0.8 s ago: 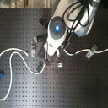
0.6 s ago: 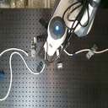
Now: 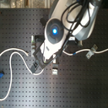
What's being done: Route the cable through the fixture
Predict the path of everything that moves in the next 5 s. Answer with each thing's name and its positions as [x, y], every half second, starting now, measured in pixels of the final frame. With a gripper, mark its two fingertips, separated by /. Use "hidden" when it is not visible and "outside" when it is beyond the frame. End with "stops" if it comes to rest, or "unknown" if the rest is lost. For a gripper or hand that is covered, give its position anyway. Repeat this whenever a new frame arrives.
white cable: [45, 61] [46, 60] [46, 59] [47, 59] [47, 58] [48, 58] [48, 57] [48, 57] stops
robot's right gripper: [57, 45]/[57, 44] [60, 46]/[60, 45] [61, 46]/[62, 45] [61, 43]/[62, 42] [61, 42]/[62, 41] [62, 41]/[63, 40] [63, 40]/[63, 39] [62, 39]/[63, 38] [62, 39]/[63, 38] [60, 38]/[61, 37] [60, 37]/[61, 37]

